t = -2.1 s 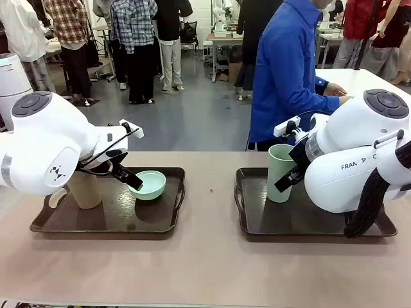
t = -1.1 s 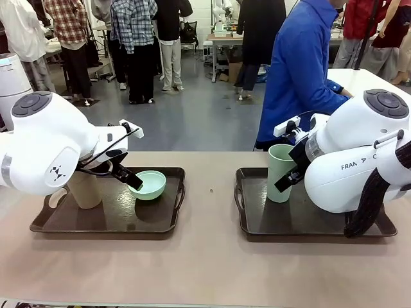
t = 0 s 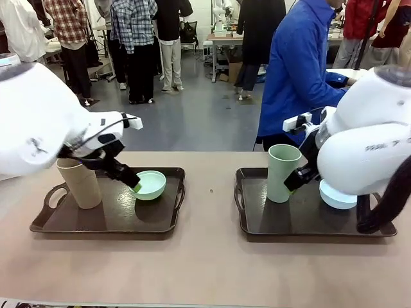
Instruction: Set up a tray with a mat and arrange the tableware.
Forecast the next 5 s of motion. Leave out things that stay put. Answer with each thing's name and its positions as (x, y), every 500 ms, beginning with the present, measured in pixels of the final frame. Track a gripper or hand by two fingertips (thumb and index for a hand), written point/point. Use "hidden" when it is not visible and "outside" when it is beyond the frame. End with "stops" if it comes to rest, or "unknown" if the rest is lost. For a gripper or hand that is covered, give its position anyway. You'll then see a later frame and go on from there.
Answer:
teal cloth mat: hidden hidden (342, 92) (303, 98) (258, 101) (217, 106) (193, 111) (165, 119) (142, 126) stops
hand on the left: (360, 88)/(366, 92) (363, 81)/(367, 87) (334, 86)/(338, 90) (288, 91)/(289, 97) (241, 92)/(242, 98) (205, 94)/(199, 99) (185, 98)/(182, 103) (156, 105)/(154, 110) (129, 115)/(126, 119) (125, 118)/(119, 123) (121, 114)/(115, 119)
hand on the right: (356, 80)/(362, 84) (358, 76)/(366, 78) (337, 82)/(342, 86) (308, 89)/(312, 94) (270, 93)/(276, 98) (231, 100)/(235, 108) (204, 109)/(205, 118) (175, 117)/(179, 126) (153, 120)/(159, 128) (155, 120)/(162, 126) (160, 118)/(167, 125)
robot's left gripper: (136, 189)/(115, 177) (87, 170)/(63, 169) (45, 128)/(43, 148) (18, 118)/(31, 146) (32, 132)/(34, 159) (18, 143)/(11, 171) (13, 142)/(4, 171) stops
robot's right gripper: (315, 179)/(290, 191) (376, 170)/(345, 172) outside/(409, 144) outside outside outside stops

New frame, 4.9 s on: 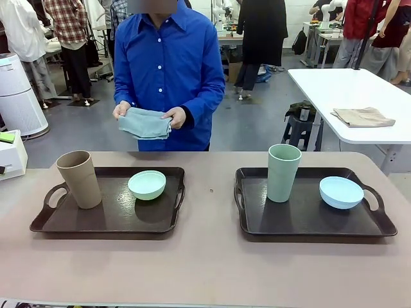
teal cloth mat: (145, 124) (136, 125) (138, 124) (147, 121) (152, 118) (144, 118) (140, 118) (145, 116) (152, 116) (159, 117) (160, 118)
hand on the left: (123, 114)/(117, 119) (114, 114)/(109, 119) (116, 113)/(111, 118) (125, 110)/(119, 116) (131, 104)/(125, 110) (131, 99)/(133, 101) (135, 99)/(142, 93) (135, 96)/(139, 91) (137, 86)/(137, 87) (144, 83)/(144, 91) (149, 86)/(149, 97)
hand on the right: (161, 117)/(169, 124) (154, 119)/(162, 126) (157, 117)/(164, 125) (166, 114)/(173, 122) (171, 114)/(178, 122) (161, 115)/(163, 123) (147, 101)/(150, 107) (142, 92)/(146, 97) (145, 87)/(149, 92) (149, 87)/(152, 93) (148, 88)/(152, 94)
robot's left gripper: (13, 142)/(5, 171) (13, 142)/(5, 171) (13, 142)/(5, 171) (13, 142)/(5, 171) (10, 145)/(4, 172) outside outside outside outside outside (5, 151)/(26, 132)
robot's right gripper: outside outside outside outside outside outside (354, 143)/(330, 147) (271, 151)/(236, 155) (249, 159)/(215, 156) (247, 150)/(211, 148) (231, 149)/(198, 150)

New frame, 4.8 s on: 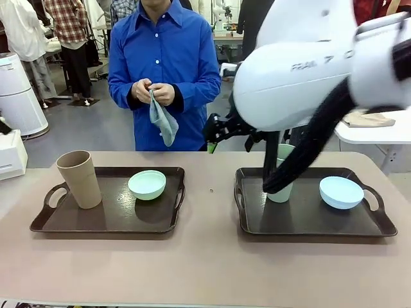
teal cloth mat: (162, 119) (157, 118) (145, 117) hidden (136, 112) (135, 101) (139, 119) (146, 114) (153, 109) (157, 106) (151, 108)
hand on the left: (150, 85)/(151, 97) (148, 87)/(147, 98) (145, 89)/(145, 99) (138, 90)/(138, 98) (123, 92)/(122, 100) (112, 78)/(115, 84) (136, 80)/(140, 83) (139, 84)/(142, 87) (141, 87)/(144, 91) (140, 83)/(142, 88) (136, 71)/(134, 78)
hand on the right: (148, 87)/(153, 94) (147, 90)/(151, 96) outside outside outside outside outside outside outside (160, 73)/(164, 77) (156, 79)/(159, 83)
robot's left gripper: outside/(7, 134) (14, 153)/(36, 132) (22, 162)/(44, 143) (31, 166)/(51, 147) (36, 169)/(56, 150) (36, 170)/(57, 151) (38, 172)/(59, 154) (46, 181)/(67, 164) (55, 188)/(75, 171) (65, 188)/(85, 170) (85, 186)/(91, 181)
robot's right gripper: (246, 150)/(211, 150) (206, 142)/(175, 145) (178, 149)/(148, 155) (175, 161)/(147, 167) (177, 163)/(149, 167) (181, 173)/(152, 176) (179, 173)/(151, 175) (176, 183)/(148, 182) (174, 183)/(146, 182) (174, 184)/(146, 183) (165, 188)/(156, 188)

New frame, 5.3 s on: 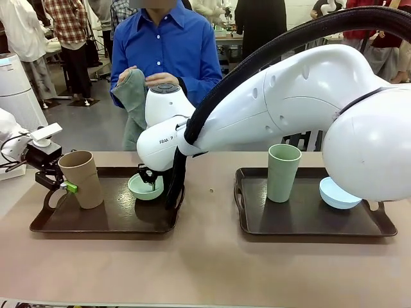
brown cup: (82, 180) (81, 178) (65, 162) (46, 135) (40, 127) (39, 127) (39, 127) (39, 127) (39, 127) (40, 128) (43, 132)
mint green bowl: (147, 185) (144, 185) (137, 174) (128, 143) (125, 131) (123, 131) (123, 131) (123, 131) (123, 131) (124, 132) (128, 135)
teal cloth mat: (143, 112) (144, 108) hidden (157, 121) (145, 130) (124, 149) (110, 181) (105, 205) (105, 205) stops
hand on the left: (136, 67)/(129, 75) (139, 75)/(132, 82) (139, 80)/(135, 86) (117, 81)/(115, 87) (84, 105)/(81, 111) (52, 145)/(48, 151) (32, 181)/(22, 187) (39, 194)/(25, 203) (70, 167)/(65, 173) (90, 160)/(84, 162) (124, 142)/(120, 147)
hand on the right: (146, 80)/(146, 84) (143, 80)/(143, 86) outside outside outside (183, 154)/(186, 160) (164, 183)/(174, 189) (160, 188)/(168, 200) (183, 166)/(187, 174) (187, 158)/(189, 162) (191, 143)/(191, 149)
robot's left gripper: (80, 189)/(93, 177) (82, 186)/(90, 179) (65, 177)/(83, 160) (35, 144)/(57, 123) stops
robot's right gripper: (162, 189)/(159, 189) (160, 186)/(158, 186) (158, 180)/(157, 180) (147, 137)/(145, 137) stops

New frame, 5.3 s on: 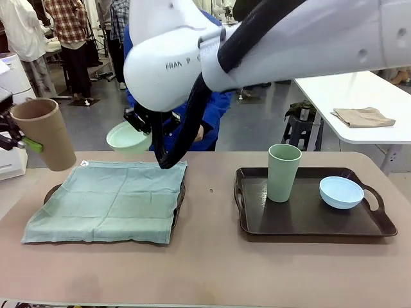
brown cup: (45, 134) (69, 155) (76, 162) (81, 169) (84, 173) (85, 176) stops
mint green bowl: (130, 137) (141, 158) (137, 172) (140, 182) (143, 189) stops
hand on the left: (145, 132)/(141, 137) (137, 134)/(143, 139) (138, 135)/(143, 141) (147, 130)/(150, 137) (164, 127)/(165, 135) (197, 126)/(199, 133) (248, 121)/(249, 127) (300, 116)/(297, 123) (329, 114)/(326, 122) (347, 115)/(345, 123) (364, 115)/(365, 125)
hand on the right: (193, 133)/(191, 141) (182, 133)/(179, 139) (186, 135)/(184, 142) outside outside outside outside outside outside outside outside
robot's left gripper: (41, 148)/(62, 129) (65, 168)/(83, 150) (75, 175)/(89, 157) (80, 183)/(94, 165) (81, 185)/(95, 167) (82, 189)/(96, 171) (79, 191)/(94, 173) (62, 190)/(77, 173) (40, 179)/(50, 166) (44, 162)/(38, 154) (39, 148)/(28, 137)
robot's right gripper: (152, 141)/(150, 140) (160, 160)/(159, 160) (156, 175)/(155, 175) (158, 185)/(156, 185) (161, 191)/(159, 191) (171, 193)/(151, 191) (166, 187)/(151, 186) (167, 173)/(151, 171) (197, 172)/(179, 172) (221, 163)/(202, 163) (226, 158)/(206, 157)

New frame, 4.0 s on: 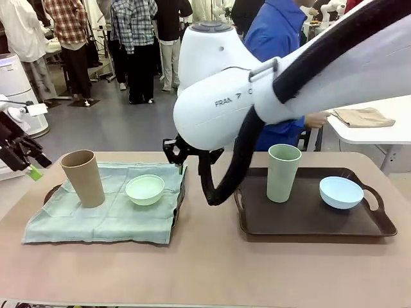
beige cloth mat: (362, 117) (362, 117) (362, 117) (363, 116) (360, 109) (344, 92) (330, 95) hidden (297, 101) (290, 109) (292, 118)
hand on the left: (329, 114)/(326, 122) (347, 115)/(345, 123) (364, 115)/(365, 125) (372, 114)/(374, 124) (370, 108)/(374, 117) outside outside outside (286, 96)/(283, 103) (273, 101)/(268, 110) (271, 108)/(265, 118)
hand on the right: outside outside outside outside outside outside outside outside outside (301, 101)/(307, 105) (308, 108)/(316, 112)
robot's left gripper: (40, 179)/(50, 166) (44, 162)/(38, 154) (39, 148)/(28, 137) (38, 149)/(27, 138) (38, 149)/(28, 138) (38, 149)/(28, 138) (38, 149)/(28, 138) (38, 150)/(28, 139) (43, 146)/(31, 142) (46, 138)/(35, 138) (47, 126)/(43, 133)
robot's right gripper: (197, 172)/(179, 172) (221, 163)/(202, 163) (226, 158)/(206, 157) (235, 153)/(203, 152) (234, 155)/(199, 153) (234, 154)/(199, 152) (234, 154)/(199, 152) (235, 153)/(200, 151) (279, 150)/(243, 144) (350, 152)/(318, 139) (395, 135)/(374, 112)

